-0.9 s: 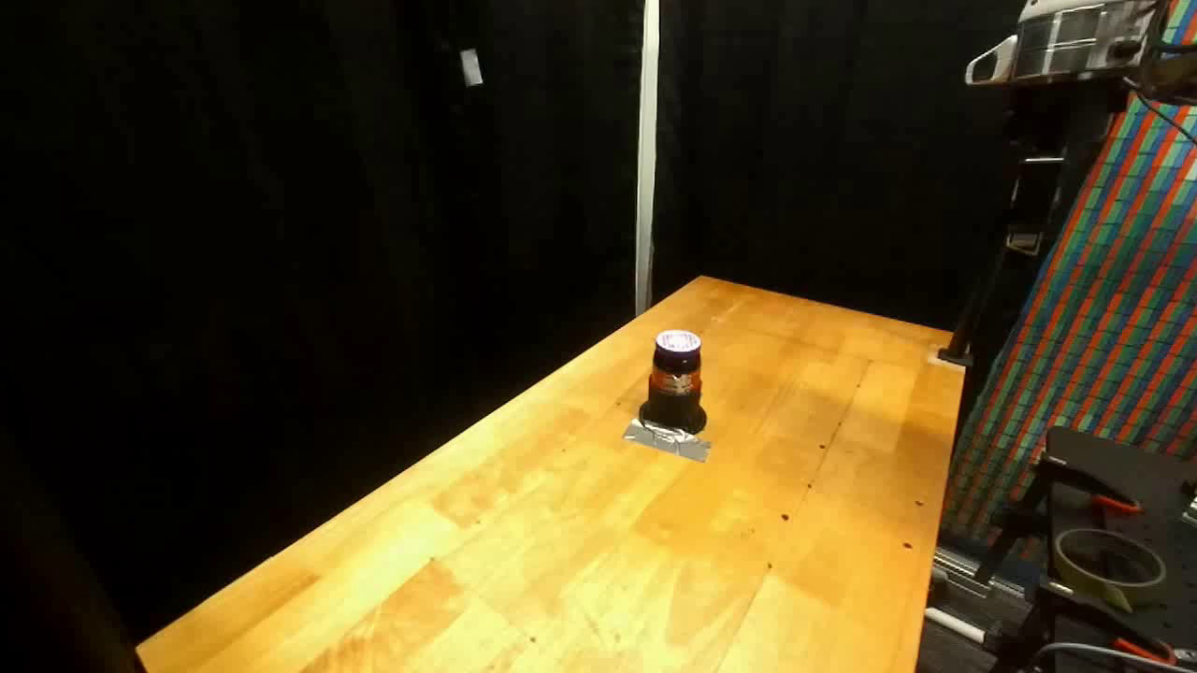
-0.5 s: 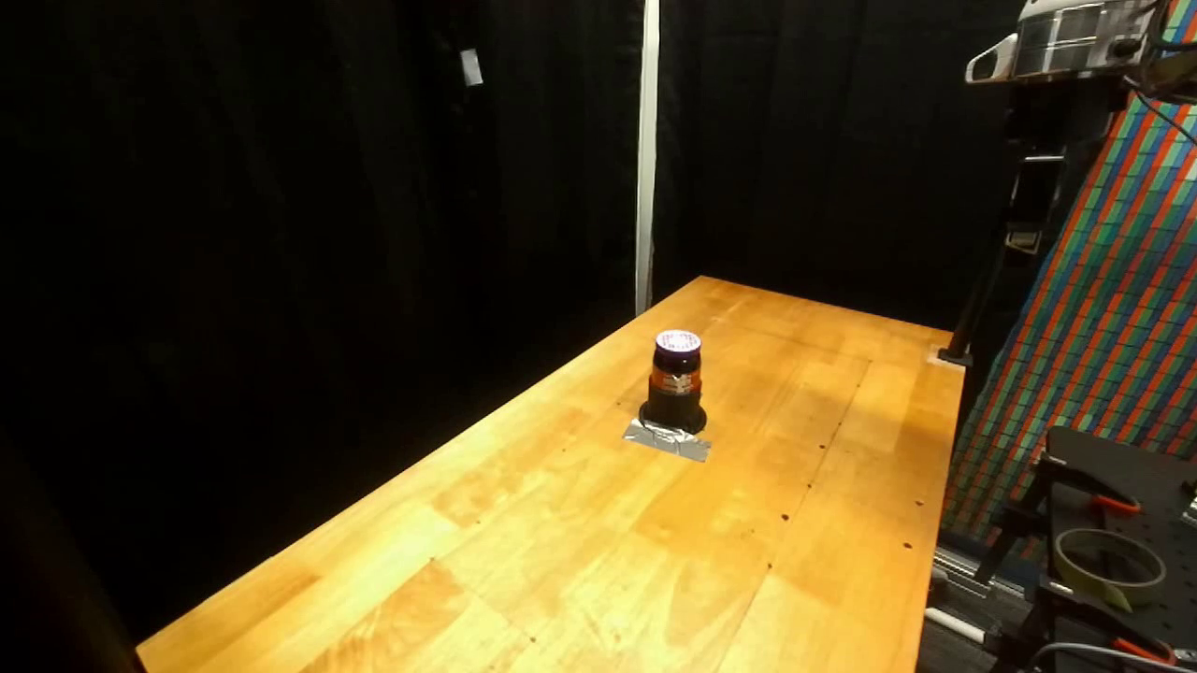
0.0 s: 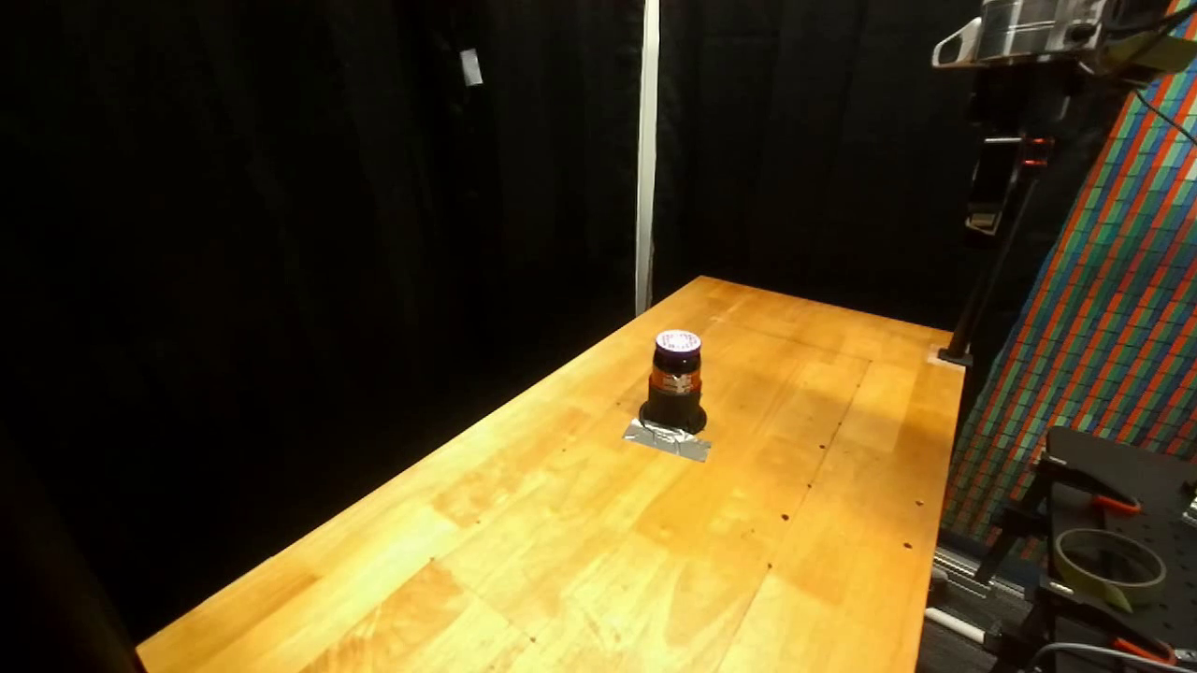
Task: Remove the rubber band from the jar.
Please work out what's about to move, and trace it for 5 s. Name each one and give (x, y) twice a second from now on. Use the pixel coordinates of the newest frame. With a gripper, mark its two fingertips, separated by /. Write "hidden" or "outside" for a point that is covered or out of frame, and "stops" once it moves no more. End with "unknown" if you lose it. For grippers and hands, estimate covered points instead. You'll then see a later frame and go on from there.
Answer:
gripper: (982, 231)/(975, 248) (859, 213)/(844, 226) (756, 269)/(743, 286) (707, 293)/(690, 312) (683, 300)/(664, 318) (675, 326)/(656, 343) (679, 345)/(662, 364) (713, 349)/(701, 374) (725, 353)/(715, 382) (714, 349)/(700, 380) (722, 360)/(709, 395)

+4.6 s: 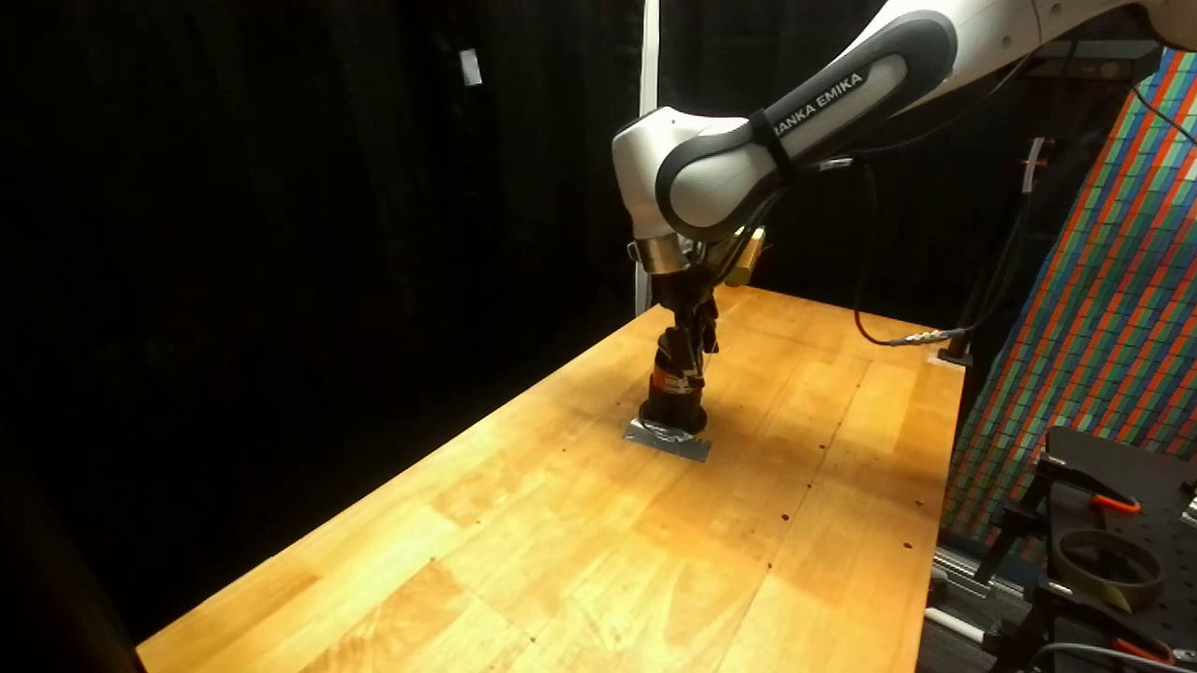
gripper: (713, 350)/(699, 383) (724, 360)/(712, 396) (739, 358)/(727, 397) (741, 353)/(728, 393) (735, 337)/(724, 369) (733, 356)/(730, 367) (730, 360)/(727, 365) (732, 380)/(731, 383) (732, 371)/(730, 374) (739, 358)/(736, 361) (753, 361)/(748, 369)

